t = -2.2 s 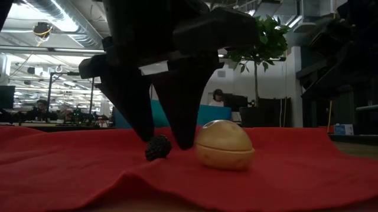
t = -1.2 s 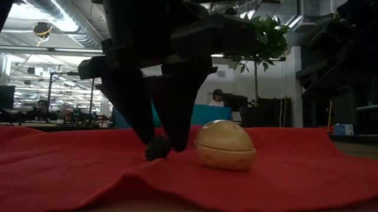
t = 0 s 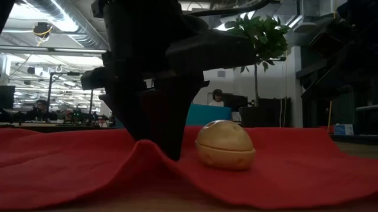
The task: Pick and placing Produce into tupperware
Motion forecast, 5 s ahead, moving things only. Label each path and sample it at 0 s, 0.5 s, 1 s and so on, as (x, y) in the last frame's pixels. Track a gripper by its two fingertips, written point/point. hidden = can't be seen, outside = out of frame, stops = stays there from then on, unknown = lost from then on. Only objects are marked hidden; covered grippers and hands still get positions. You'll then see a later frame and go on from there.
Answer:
robot's left gripper: (152, 157)/(169, 163) (154, 159)/(164, 162) (148, 157)/(164, 163) (150, 157)/(166, 162) (149, 151)/(175, 158) (167, 140)/(193, 146) (164, 142)/(190, 147) (161, 145)/(187, 150) (161, 144)/(187, 150) (164, 144)/(182, 148) (165, 145)/(178, 148)

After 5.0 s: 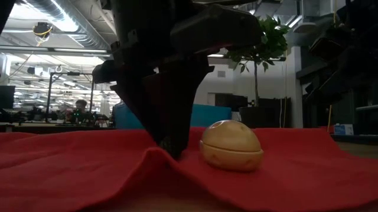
robot's left gripper: (165, 145)/(178, 148) (163, 145)/(180, 149) (163, 146)/(174, 149) (167, 146)/(171, 147) (156, 154)/(161, 156) (131, 149)/(139, 158) (157, 145)/(158, 157) (189, 110)/(190, 115) (190, 125)/(188, 128) (184, 138)/(183, 141) (184, 138)/(183, 141)

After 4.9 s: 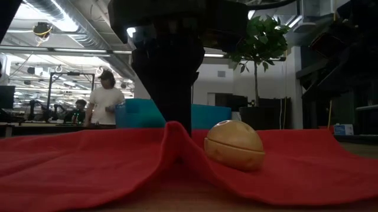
dark blackberry: hidden (172, 153) (170, 153) (168, 153) (174, 127) (175, 103) (157, 81) (143, 54) (143, 44) (162, 54) (179, 62)
tan toy potato: (234, 146) (242, 147) stops
red cloth: (190, 162) (191, 170) stops
robot's left gripper: (184, 138)/(183, 141) (181, 154)/(180, 157) (176, 154)/(174, 157) (176, 154)/(175, 156) (174, 154)/(172, 156) (186, 98)/(185, 97) (174, 76)/(171, 75) (151, 51)/(147, 47) (140, 24)/(134, 16) (168, 55)/(167, 52) (187, 71)/(188, 69)
robot's right gripper: (322, 97)/(306, 105) (321, 96)/(306, 105) (321, 94)/(305, 104) (321, 95)/(305, 104) (321, 95)/(305, 104) (321, 95)/(305, 104) (320, 94)/(305, 103) (317, 88)/(302, 98) (312, 73)/(297, 85) (302, 71)/(290, 82) (296, 73)/(285, 82)

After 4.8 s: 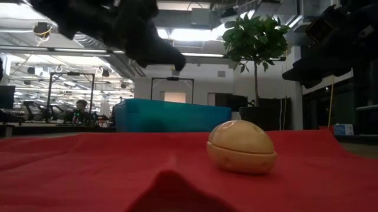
robot's left gripper: (183, 62)/(184, 60) (192, 75)/(192, 74) (189, 100)/(189, 99) (188, 105)/(189, 103) (198, 78)/(198, 75) (178, 71)/(177, 71) (146, 52)/(146, 51) (92, 32)/(89, 30) (58, 32)/(58, 32) (14, 22)/(5, 19) (9, 28)/outside
robot's right gripper: (296, 73)/(285, 82) (296, 74)/(285, 82) (296, 74)/(285, 82) (296, 74)/(285, 82) (294, 68)/(284, 78) (291, 65)/(282, 78) (290, 35)/(275, 58) (256, 37)/(251, 59) (230, 30)/(241, 57) (229, 49)/(259, 80) (216, 89)/(250, 112)

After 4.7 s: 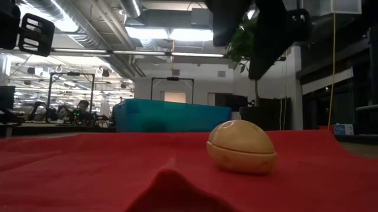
tan toy potato: (242, 147) (242, 147) (242, 147) (242, 147) (242, 147) (242, 147) (242, 146) (243, 145) (233, 132) (217, 112) (187, 45)
robot's left gripper: (7, 21)/outside (10, 35)/outside (12, 36)/outside (10, 38)/outside (6, 41)/outside (2, 44)/outside outside (5, 45)/outside (9, 46)/outside (9, 46)/outside (5, 44)/outside
robot's right gripper: (226, 62)/(258, 90) (200, 102)/(240, 124) (206, 125)/(250, 141) (207, 163)/(255, 170) (207, 164)/(253, 170) (218, 166)/(252, 169) (224, 198)/(258, 195) (226, 182)/(252, 180) (226, 166)/(251, 168) (204, 145)/(226, 151) (174, 66)/(187, 80)

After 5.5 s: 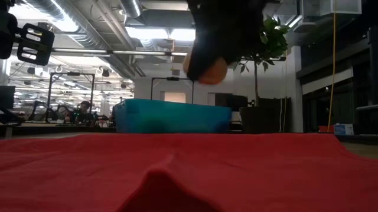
tan toy potato: (205, 67) (183, 76) (207, 31) (239, 8) (234, 16) (209, 51) (204, 69) (201, 84) hidden hidden hidden
robot's left gripper: (1, 38)/outside (2, 37)/outside (9, 32)/outside (25, 33)/(5, 25) (26, 33)/(8, 26) (31, 36)/(22, 34) (28, 40)/(25, 39) (29, 40)/(25, 39) (32, 41)/(20, 38) (42, 40)/(26, 34) outside
robot's right gripper: (197, 88)/(207, 89) (157, 86)/(172, 96) (193, 17)/(195, 37) outside/(230, 14) (224, 14)/(222, 28) (197, 56)/(203, 62) (194, 66)/(199, 72) (196, 101)/(201, 104) (192, 108)/(198, 112) (184, 89)/(191, 95) (186, 53)/(189, 65)

